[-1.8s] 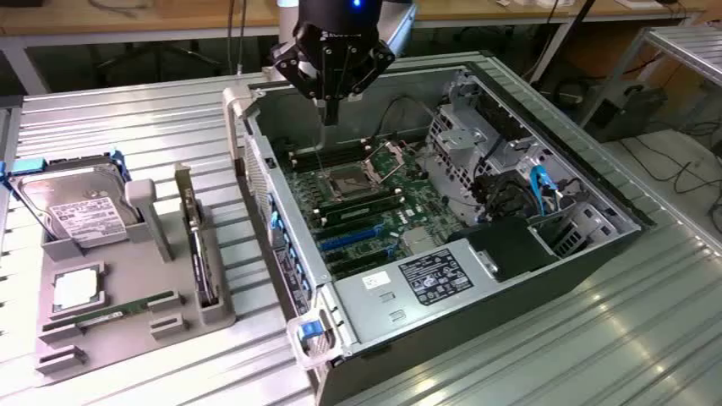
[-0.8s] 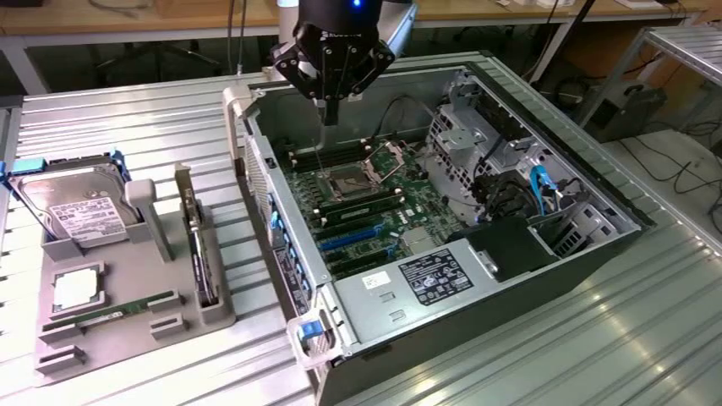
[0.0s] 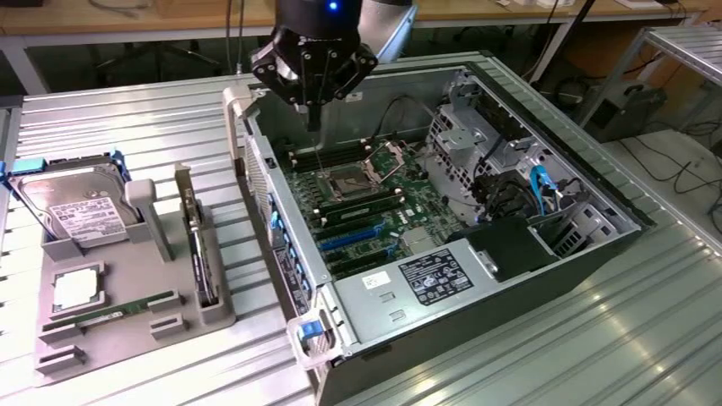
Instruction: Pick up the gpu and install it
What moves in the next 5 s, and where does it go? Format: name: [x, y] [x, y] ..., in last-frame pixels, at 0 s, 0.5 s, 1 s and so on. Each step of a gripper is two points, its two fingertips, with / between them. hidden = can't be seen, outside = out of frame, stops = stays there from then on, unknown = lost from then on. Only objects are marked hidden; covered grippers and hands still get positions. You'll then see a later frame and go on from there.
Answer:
gripper: [314, 127]/[314, 127] [292, 134]/[291, 134] [267, 141]/[266, 141] [246, 146]/[246, 146] [225, 151]/[224, 152] [193, 163]/[193, 163] [175, 170]/[174, 171] [174, 171]/[173, 171] [174, 171]/[173, 171] [174, 171]/[173, 171] [184, 170]/[163, 173]

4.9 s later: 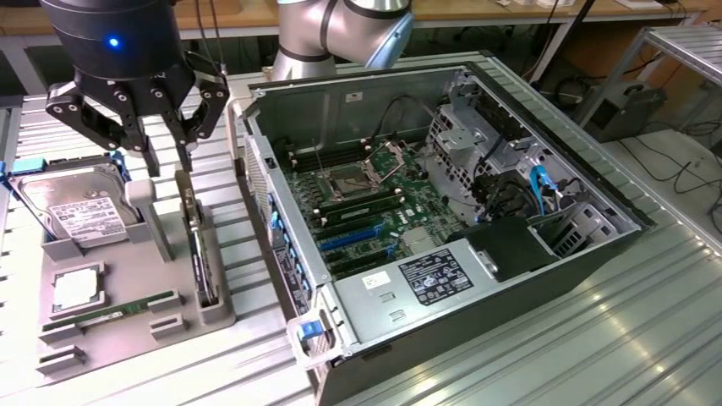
gripper: [184, 170]/[163, 173] [188, 170]/[160, 175] [190, 180]/[163, 185] [194, 192]/[167, 197] [195, 199]/[170, 203] [198, 206]/[173, 211] [200, 213]/[175, 218] [201, 218]/[177, 223] [203, 224]/[179, 229] [204, 229]/[181, 234] [206, 234]/[183, 239]

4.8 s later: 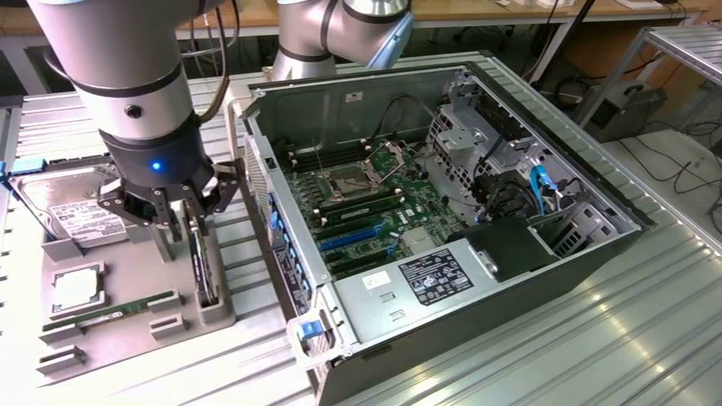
gripper: [205, 233]/[182, 237] [206, 237]/[184, 242] [208, 242]/[185, 246] [208, 246]/[186, 250] [208, 248]/[186, 252] stops

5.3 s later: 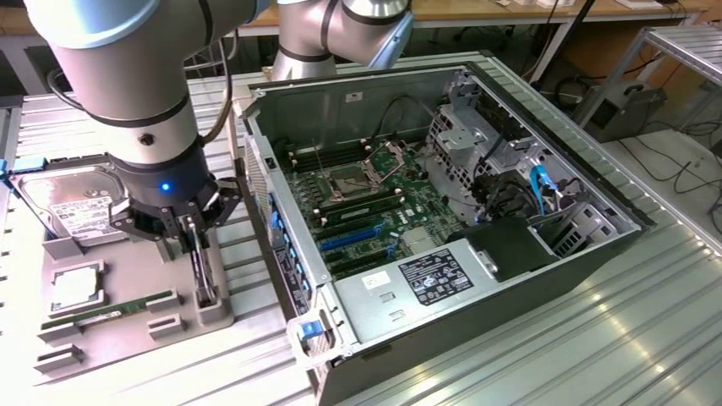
graphics card: [196, 251] [193, 246] [188, 237] [183, 227] [178, 214] [174, 197] [176, 176] [195, 161] [218, 151] [244, 144] [269, 140]
gripper: [202, 247]/[189, 250] [200, 240]/[186, 244] [197, 230]/[183, 234] [193, 218]/[178, 221] [189, 202]/[172, 206] [183, 182]/[166, 186] [184, 164]/[165, 168] [196, 151]/[176, 154] [222, 136]/[203, 139] [248, 128]/[229, 131] [274, 122]/[257, 125]

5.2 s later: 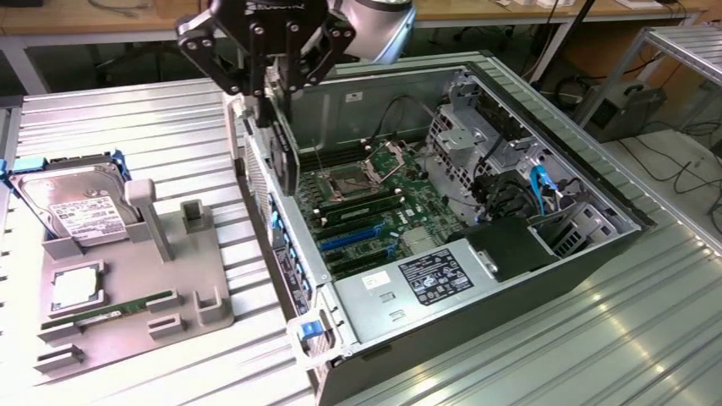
graphics card: [280, 139] [303, 137] [326, 136] [347, 136] [363, 137] [379, 138] [394, 139] [404, 140] stops
gripper: [284, 120]/[267, 123] [307, 117]/[290, 120] [328, 119]/[312, 122] [349, 123]/[334, 125] [370, 126]/[356, 129] [392, 130]/[379, 133] [410, 133]/[399, 136] stops

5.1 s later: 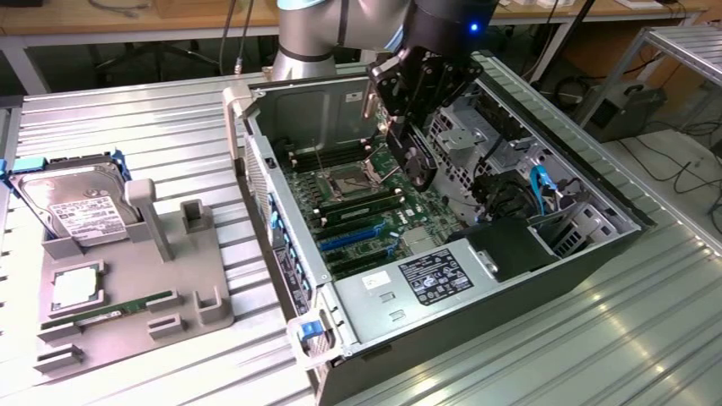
graphics card: [404, 140] [402, 139] [400, 138] [397, 136] [394, 137] [392, 137] [390, 139] [389, 140] stops

